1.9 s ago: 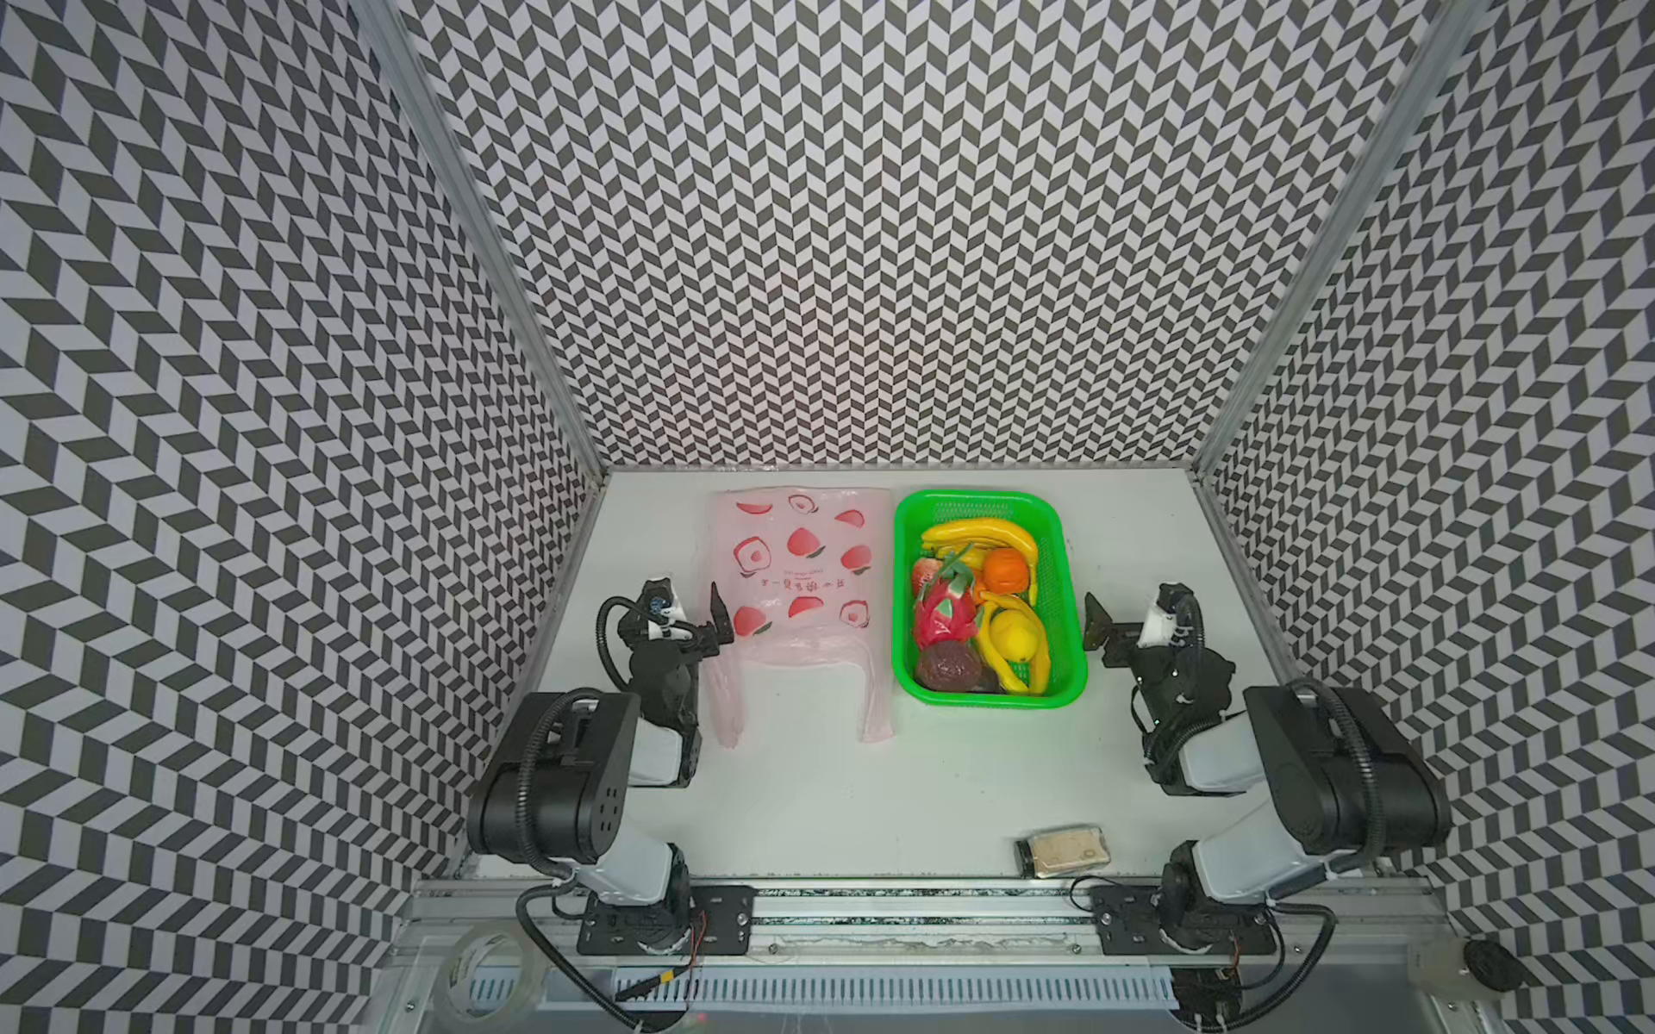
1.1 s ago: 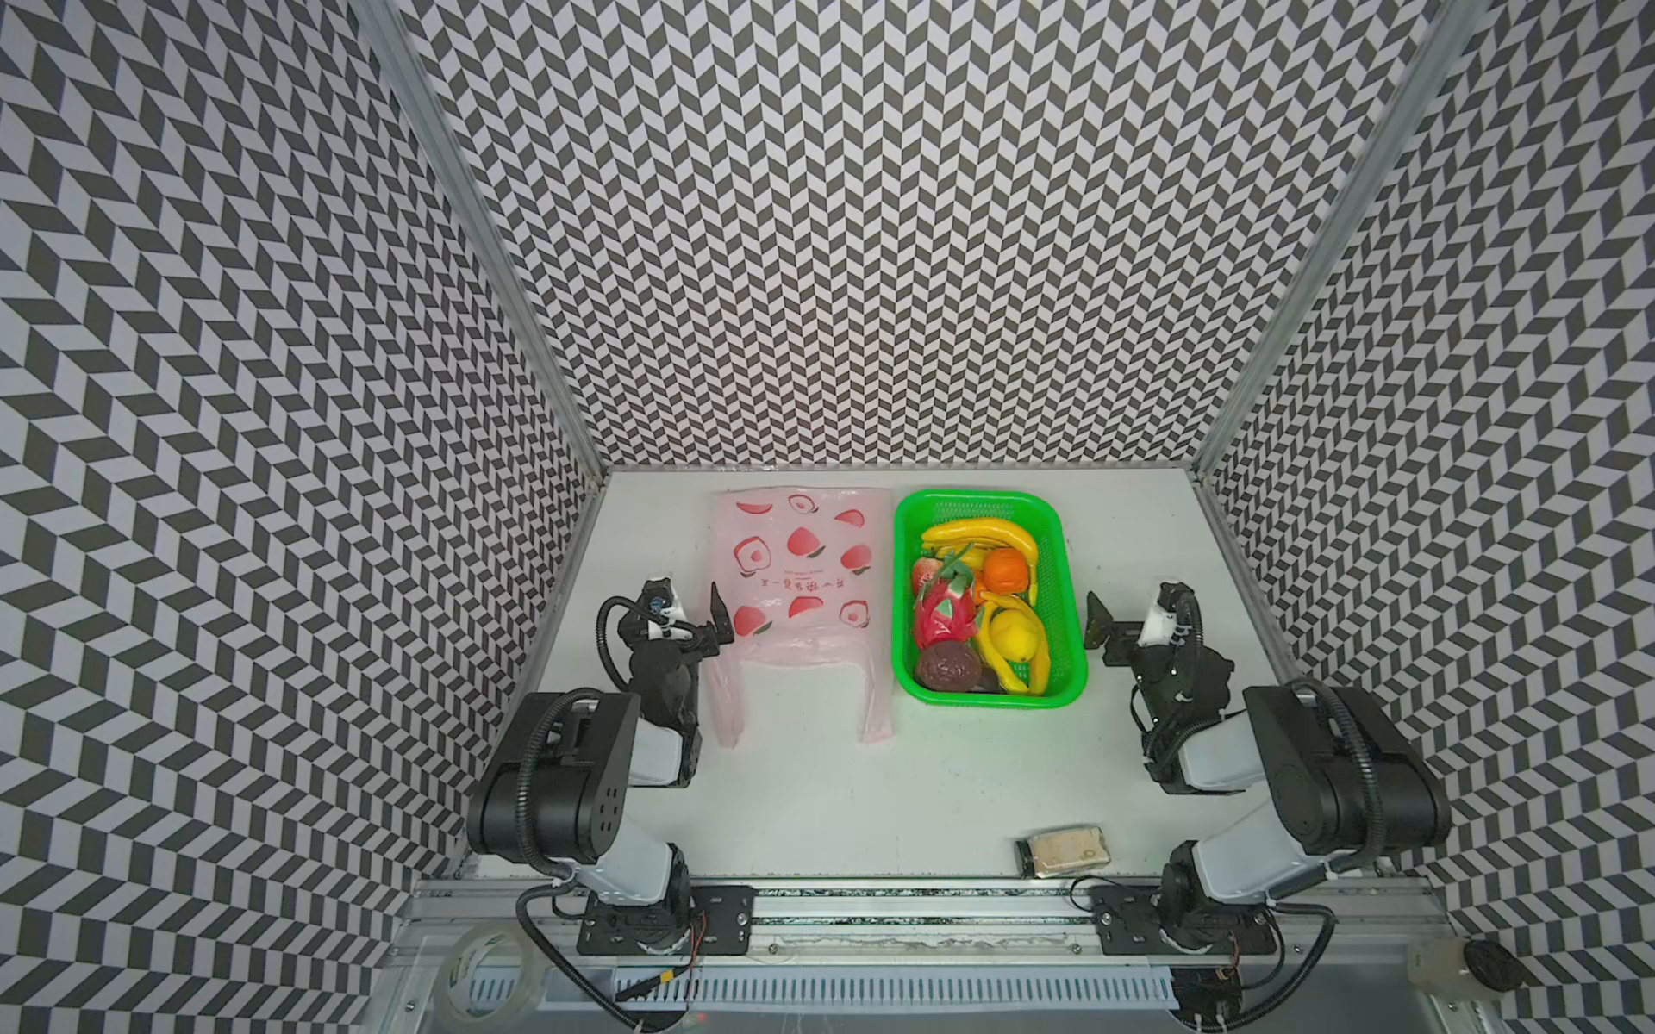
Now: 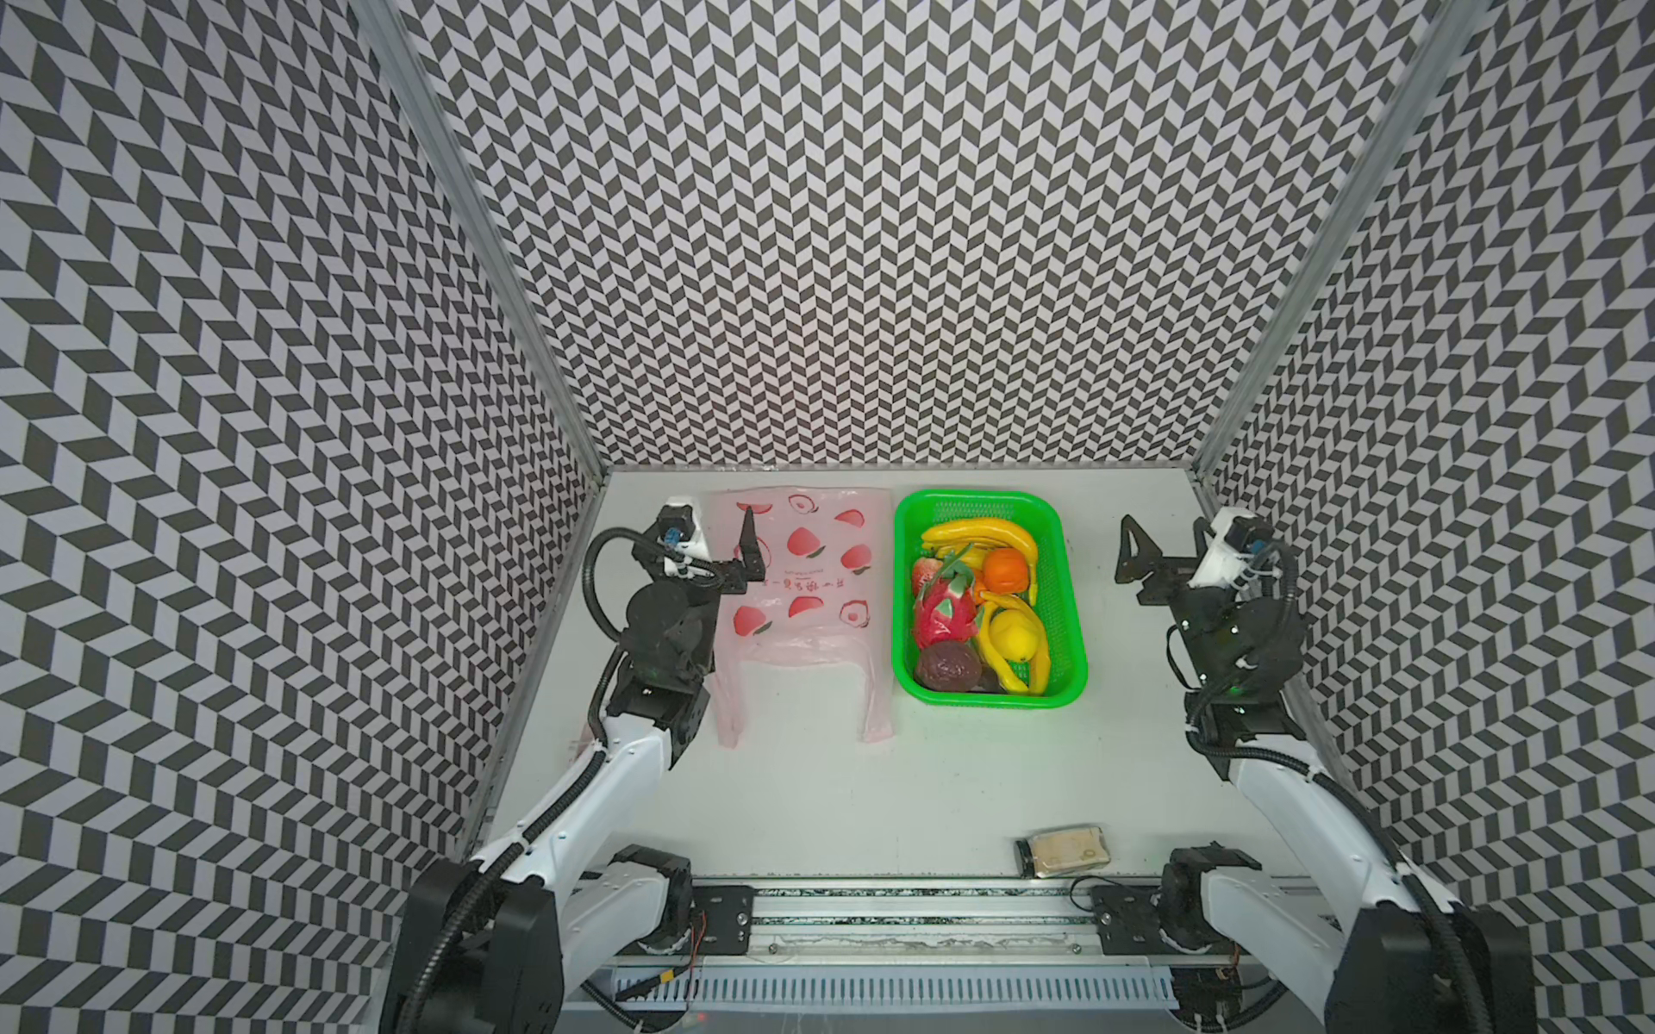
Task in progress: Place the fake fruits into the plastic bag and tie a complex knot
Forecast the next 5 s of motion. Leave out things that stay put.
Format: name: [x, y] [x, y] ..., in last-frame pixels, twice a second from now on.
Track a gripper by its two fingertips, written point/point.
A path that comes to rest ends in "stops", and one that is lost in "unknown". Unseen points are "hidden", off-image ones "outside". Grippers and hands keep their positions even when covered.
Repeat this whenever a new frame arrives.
pink plastic bag: [802, 595] [802, 595] [802, 595] [802, 595] [802, 595] [802, 595] [802, 592] [787, 610] [785, 615] [815, 615] [824, 621]
robot's left gripper: [674, 510]/[749, 510] [718, 507]/[780, 540] [789, 609]/[814, 657] [807, 618]/[820, 660] [808, 611]/[817, 645] [812, 617]/[818, 644] [813, 620]/[813, 621] [795, 568]/[796, 569] [794, 508]/[796, 509] [814, 519]/[815, 519] [822, 531]/[823, 531]
robot's right gripper: [1124, 518]/[1191, 521] [1071, 566]/[1109, 566] [1069, 572]/[1106, 572] [1069, 573]/[1106, 572] [1068, 573]/[1105, 573] [1067, 573]/[1105, 572] [1067, 573]/[1104, 572] [1066, 574]/[1102, 573] [996, 632]/[1027, 599] [915, 682]/[950, 639] [882, 611]/[936, 582]

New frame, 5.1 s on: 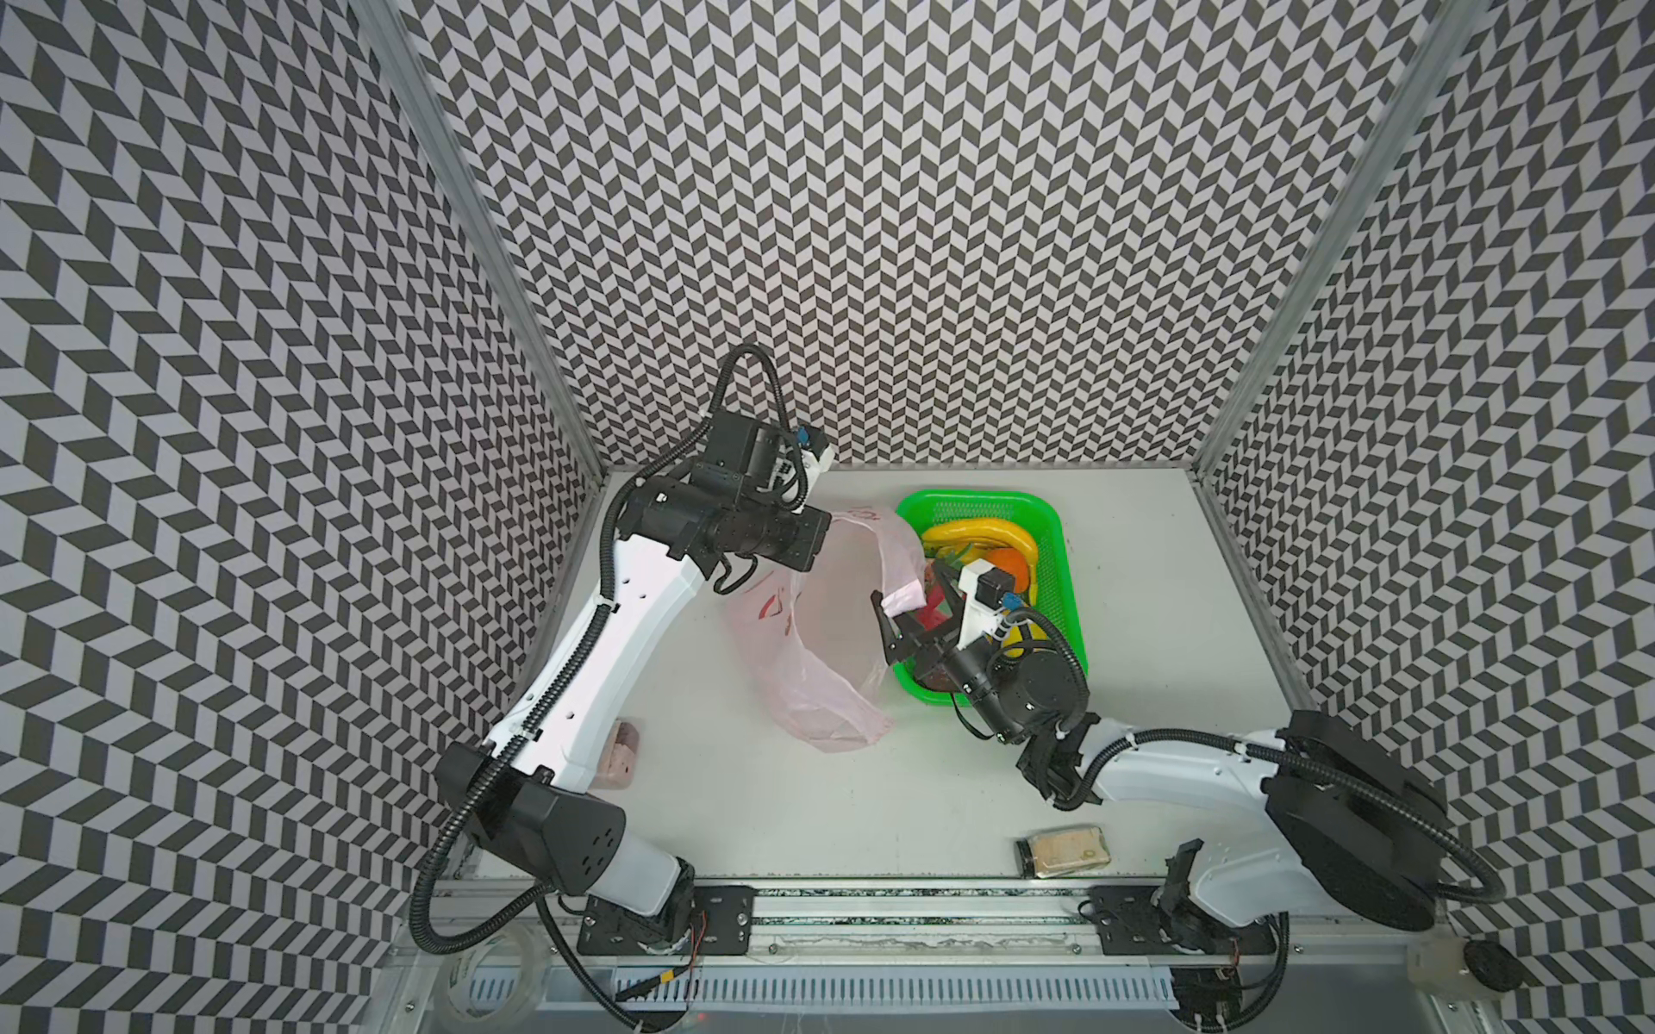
pink plastic bag: [822, 623] [835, 641] [861, 649] [890, 652] [893, 656] [859, 641] stops
robot's left gripper: [822, 535]/[824, 536] [821, 544]/[837, 552] [814, 582]/[847, 599] [863, 645]/[914, 660] [855, 614]/[910, 619] [838, 587]/[839, 587] [829, 570]/[830, 571] [844, 574]/[845, 574] [842, 576]/[843, 576] [846, 592]/[847, 592] [848, 589]/[849, 589]
robot's right gripper: [877, 591]/[933, 563] [905, 547]/[908, 546] [908, 552]/[911, 551] [909, 552]/[911, 551] [914, 553]/[917, 551] [936, 557]/[938, 556] [963, 564]/[972, 560] [949, 583]/[995, 547] [965, 544]/[1001, 512] [980, 508]/[1006, 498] [985, 514]/[1023, 499]

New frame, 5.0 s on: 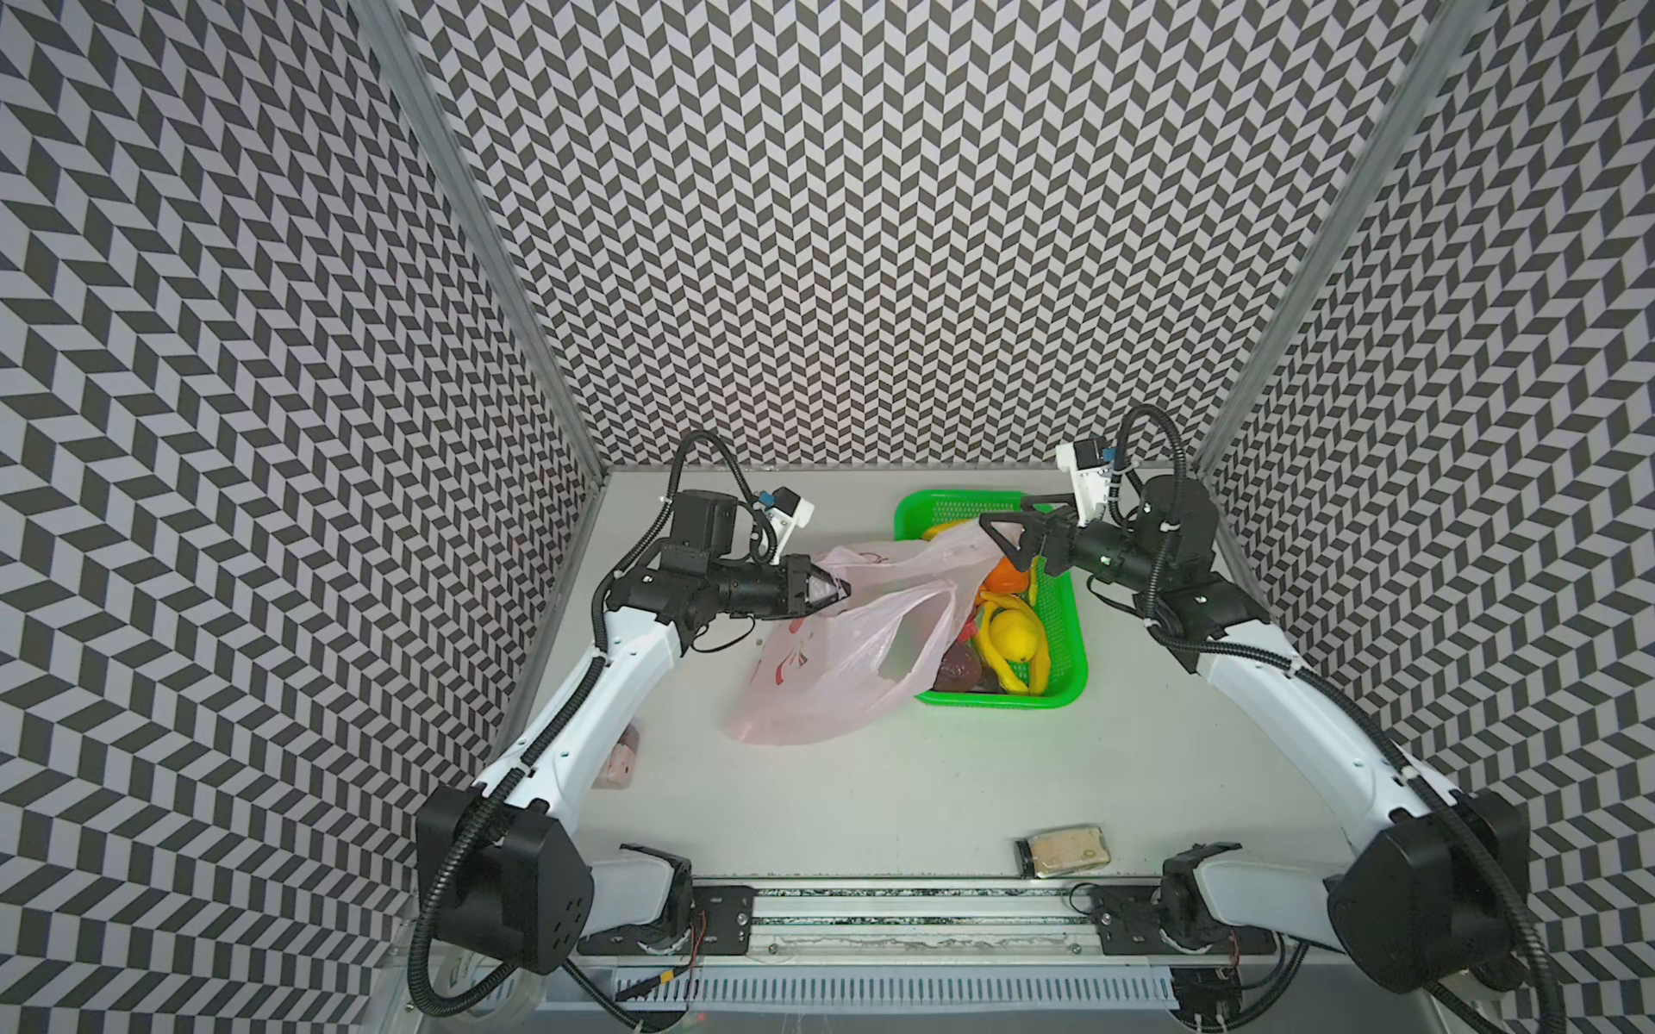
pink plastic bag: [859, 636] [863, 614] [851, 608] [835, 606] [824, 606] [819, 611] [815, 618] [808, 624] stops
dark purple fruit: [952, 664] [952, 664] [952, 664] [952, 664] [948, 662] [947, 662] [955, 660] [972, 656] [988, 651] [1008, 642] [1012, 655]
robot's left gripper: [848, 589]/[849, 589] [833, 565]/[834, 565] [796, 550]/[796, 550] [792, 545]/[793, 545] [791, 548]/[792, 547] [784, 555]/[785, 555] stops
robot's right gripper: [983, 517]/[1021, 501] [1022, 498]/[1067, 493] [1005, 580]/[1053, 584] [944, 659]/[988, 657] [917, 662]/[960, 661] [916, 666]/[959, 662] [915, 673]/[958, 665] [914, 672]/[949, 664] [958, 656]/[989, 658] [982, 637]/[1009, 639] [990, 651]/[1015, 654]

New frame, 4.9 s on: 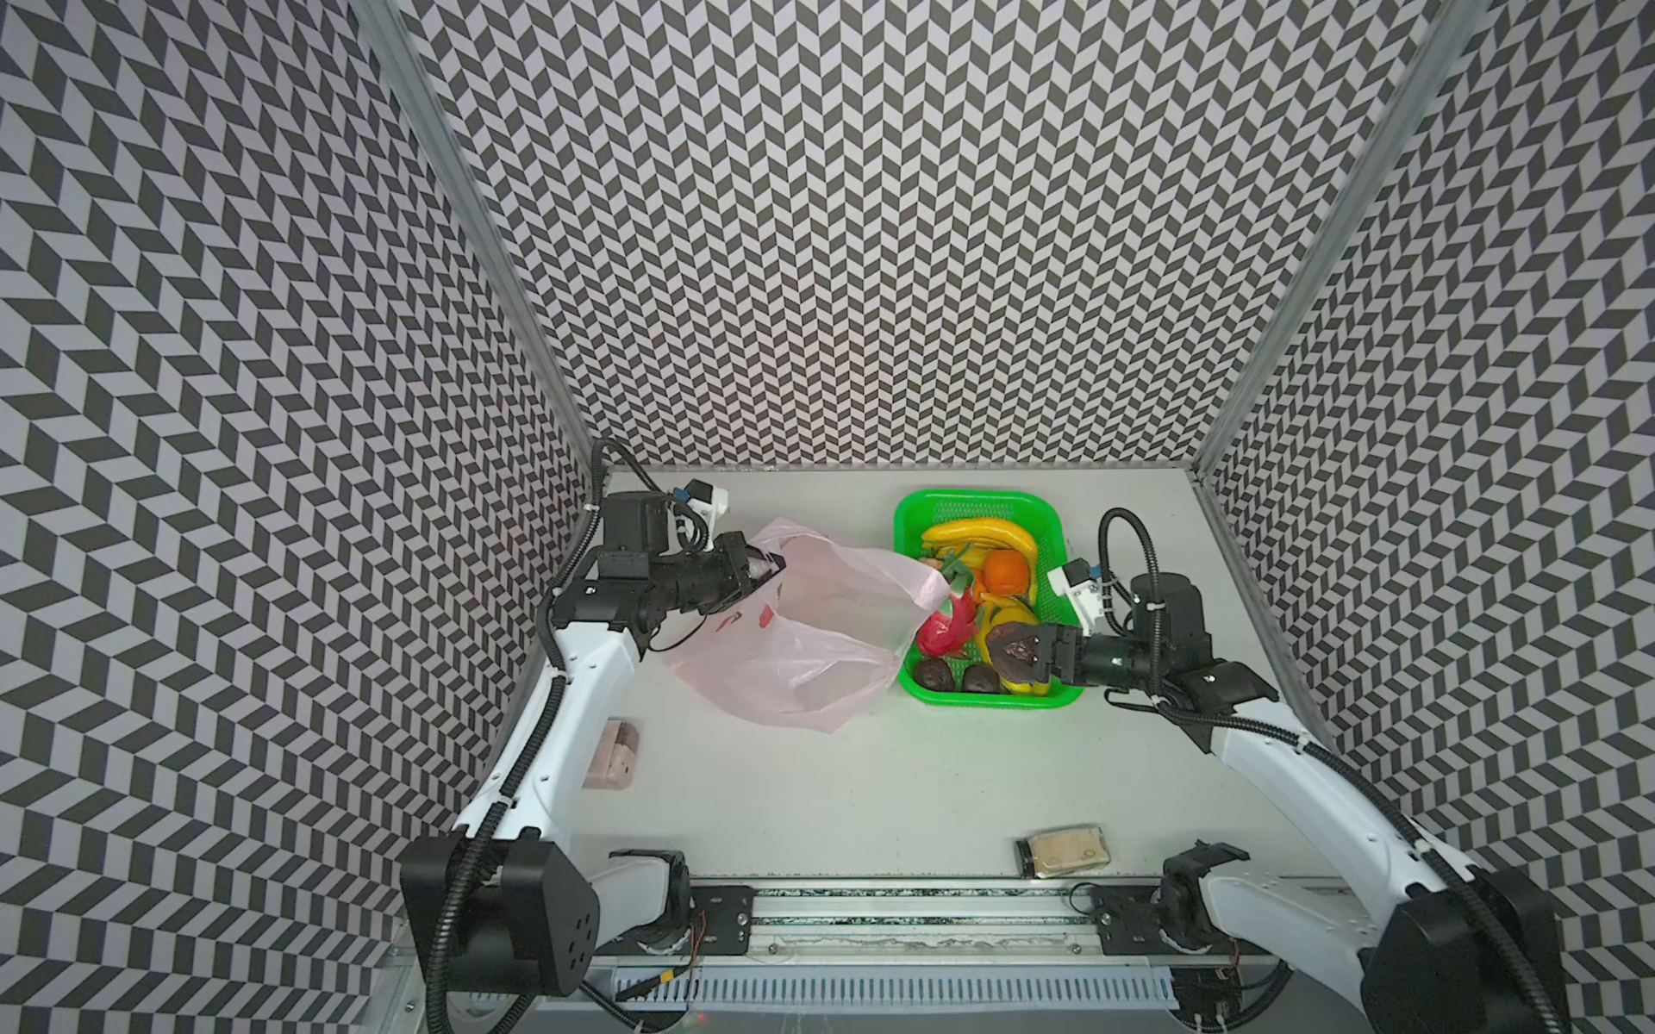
pink plastic bag: [802, 626] [809, 613] [808, 634] [821, 637] [833, 640] [846, 644] [846, 645] [846, 646] [843, 648] [862, 638] [875, 630]
dark purple fruit: [1019, 651] [970, 675] [935, 625] [924, 613] [913, 601] [902, 589] hidden hidden hidden hidden hidden
robot's left gripper: [782, 562]/[783, 562] [787, 558]/[788, 557] [809, 564]/[810, 563] [848, 569]/[849, 569] [852, 586]/[852, 586] stops
robot's right gripper: [992, 647]/[1017, 650] [949, 672]/[967, 669] [910, 619]/[929, 618] [885, 576]/[907, 571] [883, 600]/[911, 591] [879, 598]/[908, 588] [872, 595]/[902, 585] [871, 595]/[902, 584] [892, 594]/[924, 583] [952, 618]/[984, 609] [990, 610]/[1022, 601]

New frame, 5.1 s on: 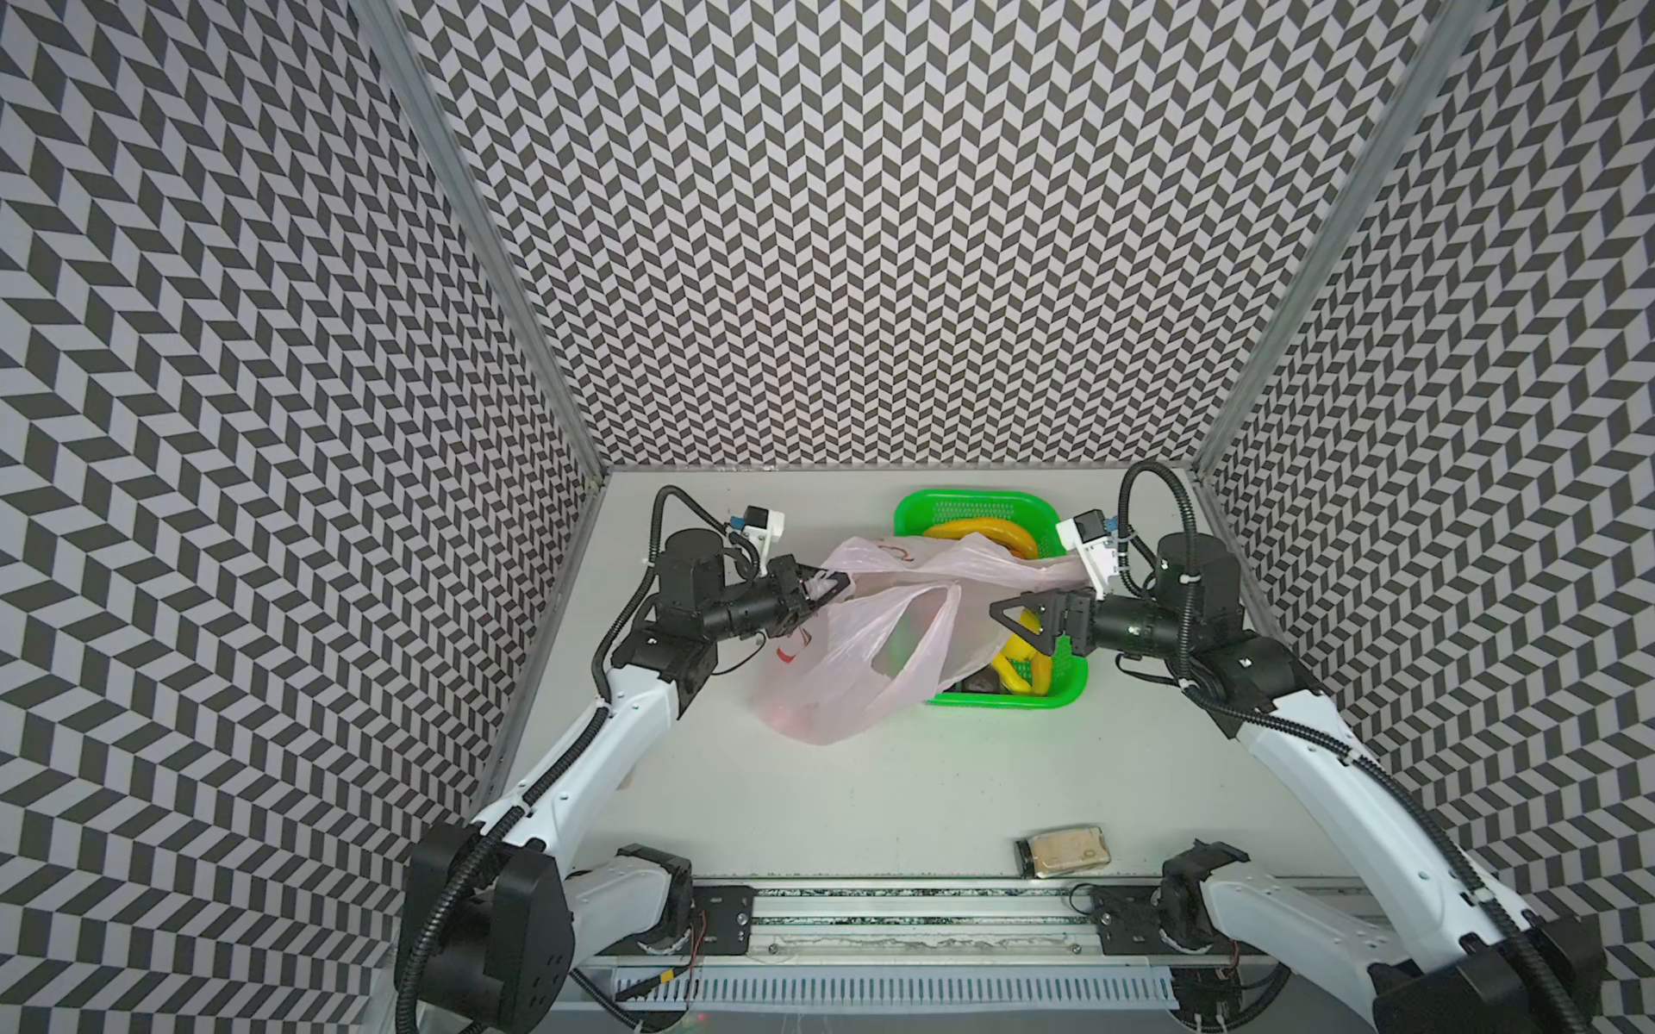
pink plastic bag: [877, 628] [869, 627] [858, 613] [835, 602] [833, 610] [833, 616] stops
robot's left gripper: [846, 579]/[847, 579] [851, 570]/[851, 570] [806, 551]/[807, 550] [784, 556]/[784, 555] [788, 561]/[788, 560] stops
robot's right gripper: [992, 608]/[1020, 598] [956, 666]/[974, 652] [999, 650]/[1029, 632] [997, 608]/[1041, 610] [985, 571]/[1036, 580] [973, 560]/[1027, 565] [977, 575]/[1023, 577] [973, 561]/[1020, 564] [980, 566]/[1013, 568] [1008, 562]/[1041, 566] [1001, 595]/[1026, 596]

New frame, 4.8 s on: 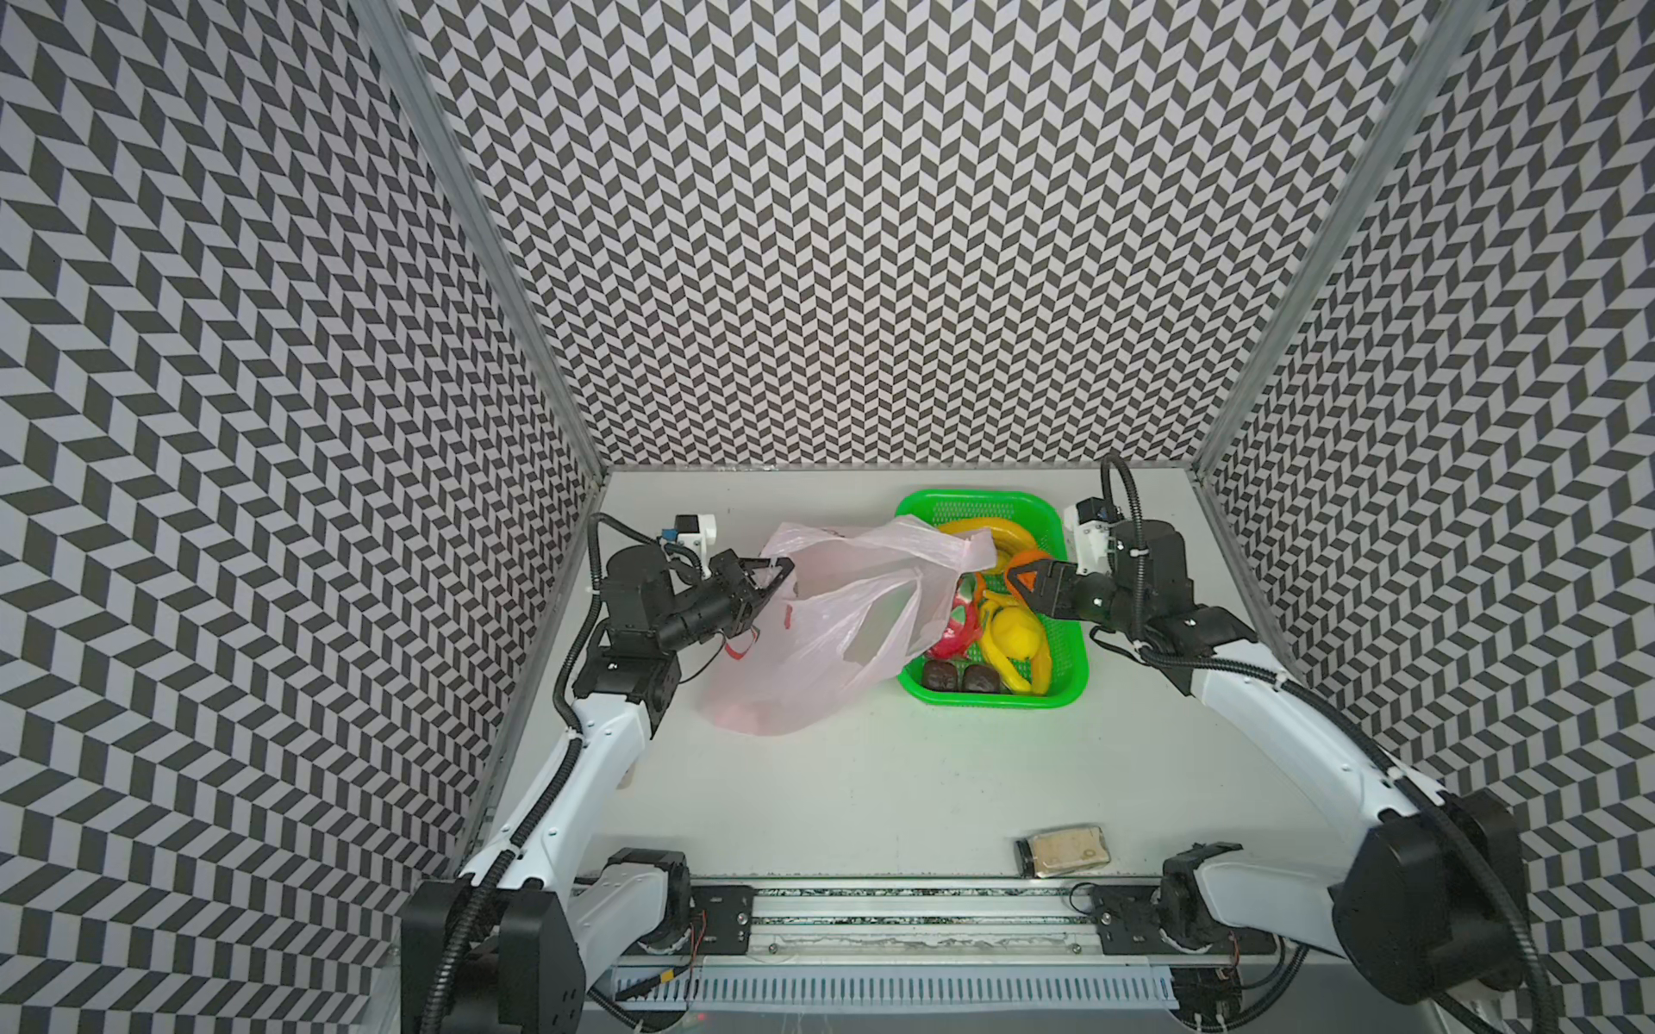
round orange fruit: [1027, 576] [965, 582] [904, 589] [815, 640] [733, 710] stops
robot's right gripper: [1010, 574]/[1041, 576] [954, 613]/[975, 609] [880, 597]/[904, 589] [846, 609]/[881, 595] [852, 605]/[887, 591] [878, 638]/[909, 624] [911, 636]/[953, 617] [968, 610]/[1020, 593] [1042, 556]/[1101, 552] [1037, 563]/[1096, 565] [1006, 601]/[1059, 600]

